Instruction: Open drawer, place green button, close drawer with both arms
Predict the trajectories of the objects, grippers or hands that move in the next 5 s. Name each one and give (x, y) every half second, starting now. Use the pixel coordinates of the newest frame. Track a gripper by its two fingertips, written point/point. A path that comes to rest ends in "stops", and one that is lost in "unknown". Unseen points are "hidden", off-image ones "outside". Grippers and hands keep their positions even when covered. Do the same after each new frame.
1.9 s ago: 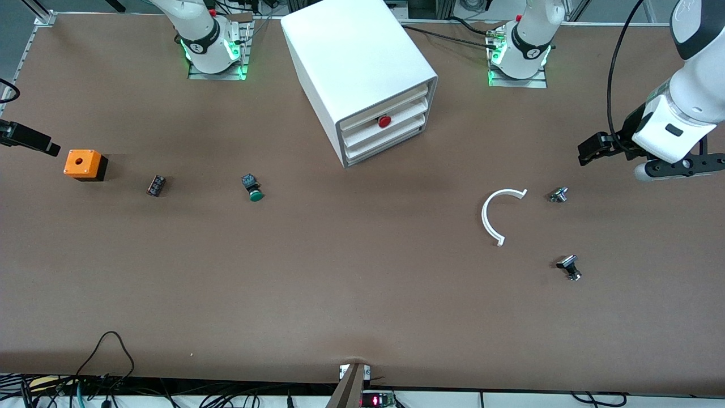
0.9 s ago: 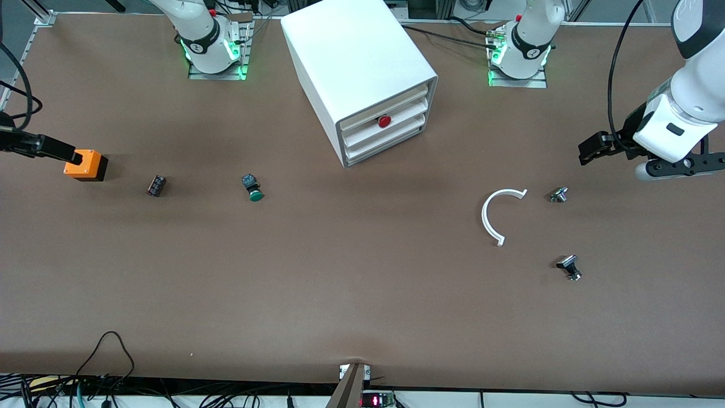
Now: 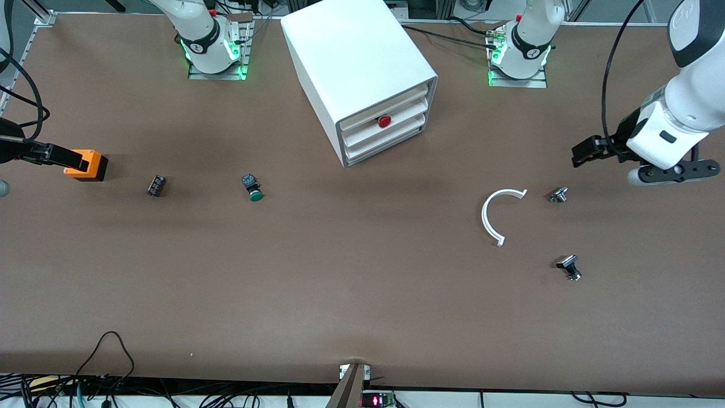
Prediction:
white drawer: (370, 114) (370, 114) (370, 114) (370, 114) (370, 114) (370, 114) (370, 114) (370, 114) (372, 116) (381, 130) (396, 153)
robot's left gripper: (575, 163)/(617, 159) (524, 160)/(559, 159) (462, 162)/(490, 164) (413, 150)/(436, 155) (395, 145)/(413, 155) (393, 143)/(405, 152) (391, 137)/(400, 144) (386, 133)/(393, 138) (387, 134)/(391, 137) (403, 158)/(407, 160) (422, 187)/(426, 189)
robot's right gripper: (44, 160)/(85, 167) (45, 161)/(86, 168) (47, 163)/(88, 169) (53, 164)/(94, 170) (59, 165)/(100, 170) (75, 169)/(115, 172) (107, 176)/(148, 175) (132, 184)/(171, 182) (169, 192)/(205, 187) (209, 196)/(241, 190) (226, 190)/(256, 183)

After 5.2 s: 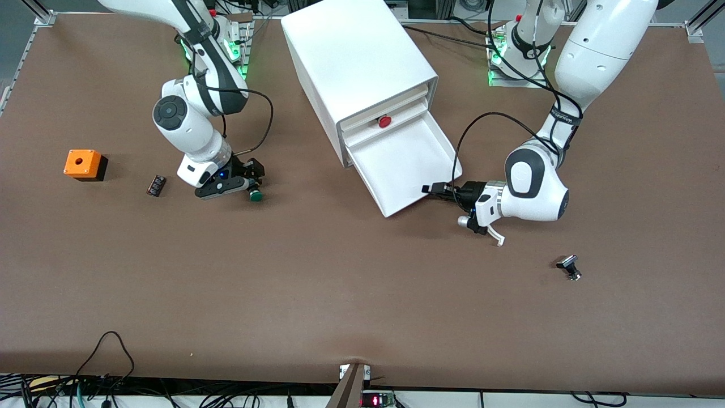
green push button: (253, 188) (253, 188) (252, 189) (247, 191) (228, 196) (236, 188) (313, 168) (368, 165) (403, 169) stops
robot's left gripper: (422, 190)/(426, 192) (441, 207)/(456, 215) (509, 207)/(535, 217) (585, 178)/(622, 185) (613, 143)/(658, 145) (619, 146)/(663, 146) (620, 149)/(665, 149) stops
robot's right gripper: (229, 190)/(258, 182) (240, 187)/(266, 178) (247, 188)/(259, 181) (241, 189)/(252, 182) (214, 194)/(227, 186) (214, 183)/(229, 174) (296, 160)/(312, 152) (369, 162)/(384, 155) (391, 163)/(404, 157) (397, 170)/(409, 165) (390, 174)/(413, 164)

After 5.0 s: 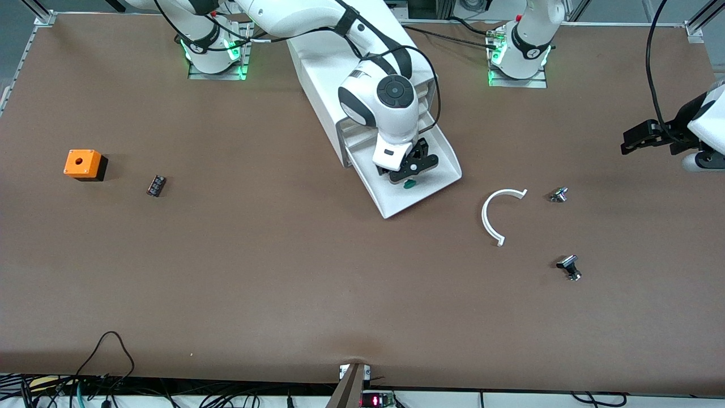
robot's left gripper: (624, 151)/(669, 151) (625, 153)/(671, 153) (624, 153)/(669, 156) (616, 160)/(661, 163) (612, 164)/(655, 164) (572, 187)/(609, 179) (551, 194)/(586, 184) (474, 210)/(505, 194) (434, 221)/(459, 205) (420, 218)/(443, 202) (407, 205)/(431, 190)
robot's right gripper: (389, 174)/(413, 164) (358, 182)/(388, 168) (288, 199)/(321, 181) (205, 204)/(240, 183) (129, 174)/(168, 157) (89, 160)/(130, 147) (79, 160)/(122, 152) (60, 152)/(102, 157) (53, 149)/(94, 160) stops

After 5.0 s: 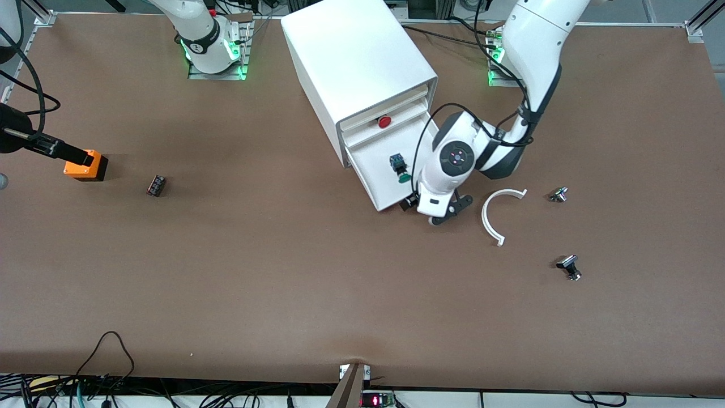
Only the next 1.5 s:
white drawer: (398, 156) (388, 142) (379, 127) (370, 114)
robot's left gripper: (407, 204)/(431, 189) (386, 178)/(410, 163) (376, 157)/(400, 143) (428, 197)/(455, 181)

